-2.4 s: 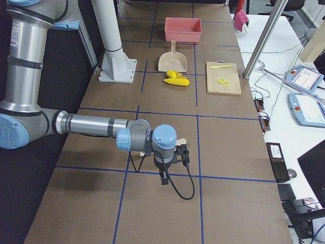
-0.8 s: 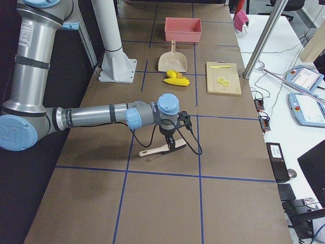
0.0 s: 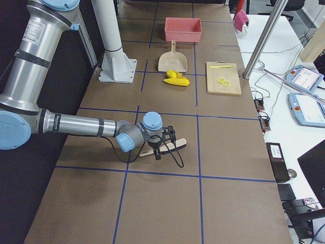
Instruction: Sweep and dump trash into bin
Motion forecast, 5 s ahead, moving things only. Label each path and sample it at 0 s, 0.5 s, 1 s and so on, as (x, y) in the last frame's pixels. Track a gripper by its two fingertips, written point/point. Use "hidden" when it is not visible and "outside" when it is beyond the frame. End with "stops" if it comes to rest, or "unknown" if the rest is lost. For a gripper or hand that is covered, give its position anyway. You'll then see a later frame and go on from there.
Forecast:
beige hand brush with black bristles: (165, 148) (167, 143) (170, 138) (173, 132) (173, 113) (171, 105) (170, 100) (168, 94) stops
robot's left gripper: outside/(184, 1) outside/(184, 1) outside/(184, 1) outside/(185, 1) outside/(187, 1) (194, 5)/(188, 8) (192, 19)/(183, 20) (186, 36)/(175, 36) (179, 45)/(169, 45) (178, 49)/(167, 48) (178, 53)/(167, 52)
robot's right gripper: (154, 143)/(157, 157) (150, 148)/(153, 160) (153, 149)/(154, 153) (158, 132)/(158, 136) (160, 110)/(159, 114) (155, 96)/(154, 99) (155, 91)/(155, 94) stops

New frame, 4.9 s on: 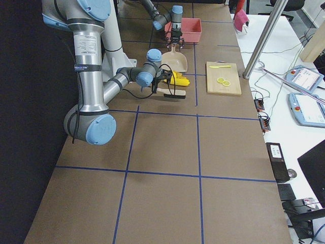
beige dustpan: (173, 59) (173, 59) (174, 57) (176, 54) (178, 51) (182, 48) (180, 49) (178, 51) (177, 54) (175, 57) (175, 58)
robot's left gripper: (177, 52)/(167, 52) (177, 54)/(167, 53) (174, 55)/(169, 54) (176, 52)/(172, 51) (177, 47)/(173, 47) (179, 44)/(176, 44) (183, 40)/(179, 41) (176, 47)/(172, 46) (174, 49)/(171, 49) stops

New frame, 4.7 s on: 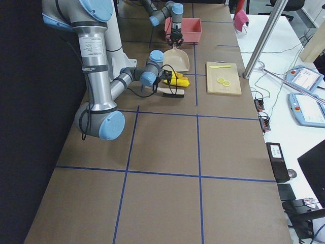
beige hand brush with black bristles: (166, 92) (166, 89) (166, 85) (166, 81) (167, 77) (168, 74) (168, 71) (168, 69) (168, 66) (168, 64) (168, 62)
yellow toy corn cob: (177, 82) (177, 82) (177, 82) (178, 78) (178, 75) (178, 71) (177, 66) (176, 62) stops
yellow oval toy vegetable: (172, 74) (172, 74) (172, 74) (172, 72) (172, 69) (171, 67) (168, 64) (167, 62) (167, 59) stops
tan toy ginger root: (181, 77) (181, 77) (181, 77) (182, 74) (183, 71) (184, 69) (185, 69) (186, 70) (186, 69) stops
robot's right gripper: (155, 89)/(155, 92) (154, 86)/(153, 89) (155, 82)/(155, 85) (157, 80)/(157, 83) (158, 77)/(158, 79) (158, 73)/(158, 75) (158, 70)/(158, 73) (158, 69)/(158, 71) (158, 65)/(158, 68) (158, 64)/(158, 67) (157, 61)/(157, 64)

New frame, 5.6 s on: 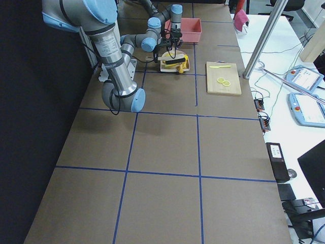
beige hand brush with black bristles: (168, 59) (169, 65) (171, 70) (173, 74) (175, 75) (175, 75) (174, 76) stops
beige dustpan: (175, 58) (181, 51) (187, 43) (193, 35) (198, 23) (202, 15) (201, 9) (199, 6) (196, 6) stops
yellow toy corn cob: (176, 62) (181, 54) (187, 46) (192, 37) (197, 25) (201, 16) (200, 9) (198, 7) (195, 7) (192, 15) (190, 25)
yellow oval toy vegetable: (169, 58) (174, 51) (179, 43) (184, 35) (189, 24) (193, 15) (193, 9) (191, 7) (188, 6) (182, 14) (175, 23)
tan toy ginger root: (182, 68) (187, 59) (193, 50) (198, 40) (204, 28) (207, 18) (206, 11) (204, 8) (201, 9) hidden hidden
robot's left gripper: (174, 53)/(170, 53) (175, 51)/(171, 51) (181, 43)/(178, 43) (187, 33)/(184, 33) (191, 22)/(188, 22) (194, 12)/(191, 13) (193, 4)/(190, 5) outside/(188, 1) outside/(187, 0) outside outside
robot's right gripper: (156, 60)/(156, 62) (158, 67)/(158, 69) (159, 72)/(159, 75) (161, 76)/(161, 78) (163, 77)/(163, 79) (163, 77)/(163, 79) (162, 77)/(163, 80) stops

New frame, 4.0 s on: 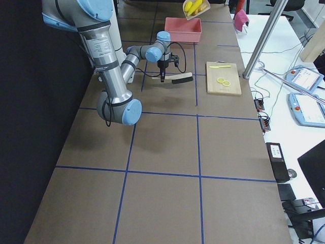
beige dustpan: (196, 6) (195, 6) (194, 6) (197, 5) (203, 5) (196, 20) (186, 38) (176, 50) (171, 58) stops
yellow toy corn cob: (195, 7) (192, 16) (189, 25) (188, 30) stops
yellow oval toy vegetable: (188, 6) (181, 15) (175, 24) (172, 28) stops
robot's left gripper: outside/(187, 0) outside outside outside outside/(192, 1) (193, 15)/(190, 16) (182, 34)/(179, 34) (173, 49)/(170, 49) (172, 53)/(168, 53) (174, 53)/(169, 53) (180, 47)/(169, 47)

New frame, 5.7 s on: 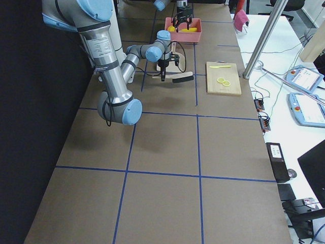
beige hand brush with black bristles: (174, 77) (175, 77) (175, 77) (175, 76) (176, 78) (177, 93) (177, 109) (170, 127) (164, 142) (163, 141) (162, 140)
robot's left gripper: (186, 31)/(176, 33) (193, 21)/(186, 25) (193, 2)/(190, 7) outside/(182, 1) outside/(179, 1) outside/(177, 1) outside outside stops
robot's right gripper: (163, 78)/(163, 81) (163, 78)/(163, 81) (163, 78)/(163, 80) (163, 77)/(163, 80) (164, 77)/(164, 80) (168, 86)/(168, 89) (162, 111)/(162, 115) (152, 135)/(152, 138) (150, 142)/(150, 145) (152, 140)/(151, 146) (157, 136)/(156, 151)

